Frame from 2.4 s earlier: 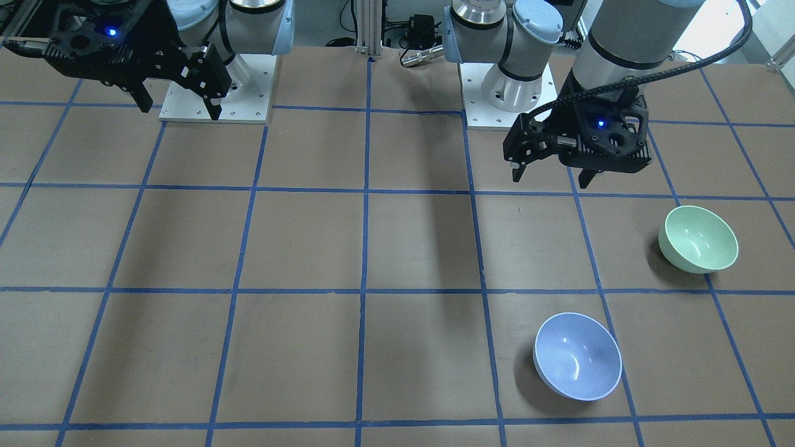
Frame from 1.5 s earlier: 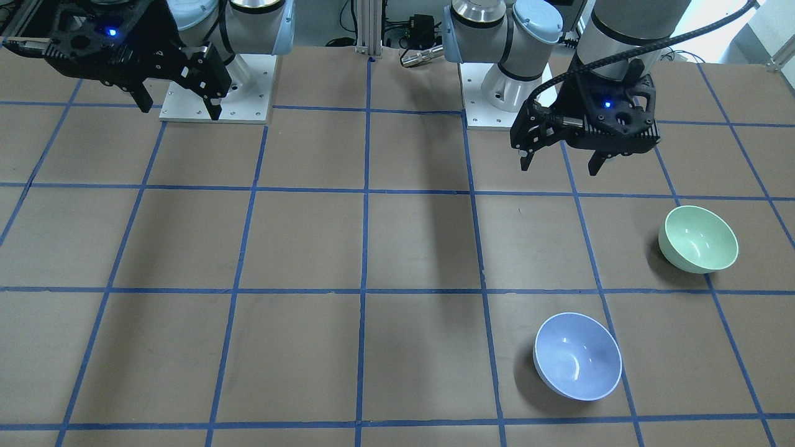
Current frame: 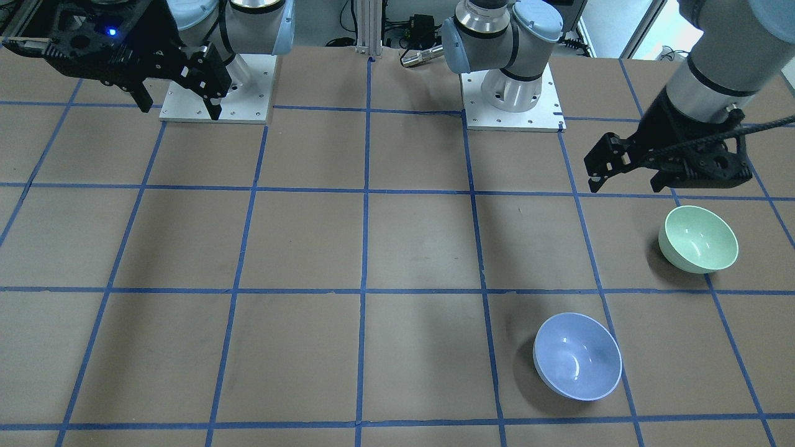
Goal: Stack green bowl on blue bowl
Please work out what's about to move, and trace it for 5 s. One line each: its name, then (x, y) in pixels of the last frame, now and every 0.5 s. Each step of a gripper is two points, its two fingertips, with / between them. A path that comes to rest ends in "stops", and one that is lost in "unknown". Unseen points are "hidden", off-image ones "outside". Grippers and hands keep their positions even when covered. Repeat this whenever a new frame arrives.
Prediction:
robot's left gripper: (648, 188)/(591, 188) (691, 207)/(640, 205) (726, 219)/(678, 215) (753, 227)/(707, 220) (769, 236)/(726, 228) (759, 243)/(720, 234) (745, 252)/(710, 243) (731, 254)/(698, 245) (722, 253)/(690, 243) (717, 252)/(692, 245) (708, 250)/(701, 248)

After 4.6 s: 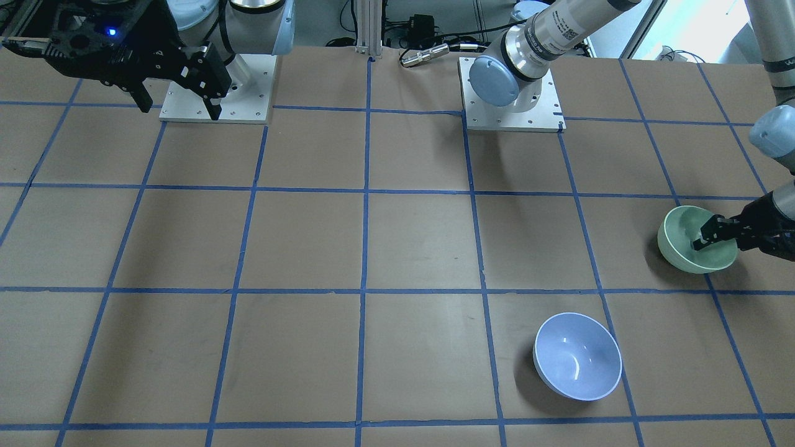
green bowl: (697, 240) (699, 237) (700, 235) (699, 233) (698, 230) (692, 237) (674, 270) (656, 302) (634, 326) (610, 348) (598, 354)
robot's left gripper: (714, 252)/(693, 246) (708, 250)/(702, 248) (710, 250)/(704, 248) (712, 249)/(707, 247) (712, 247)/(707, 246) (708, 251)/(703, 249) (689, 278)/(683, 277) (675, 309)/(669, 308) (642, 342)/(636, 342) (617, 361)/(612, 361) (616, 357)/(611, 357)

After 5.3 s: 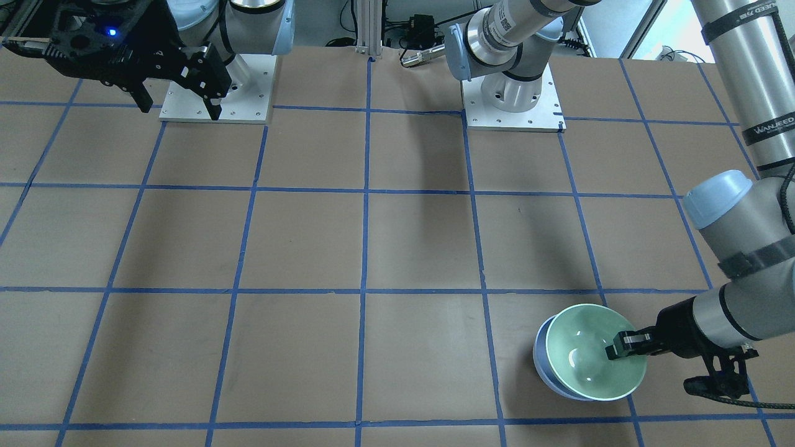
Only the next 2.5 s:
green bowl: (596, 351) (590, 353) (585, 354) stops
robot's left gripper: (614, 354)/(608, 354) (620, 349)/(603, 349) (643, 339)/(603, 339) (640, 302)/(586, 301) (594, 234)/(533, 231) (581, 178)/(520, 174)

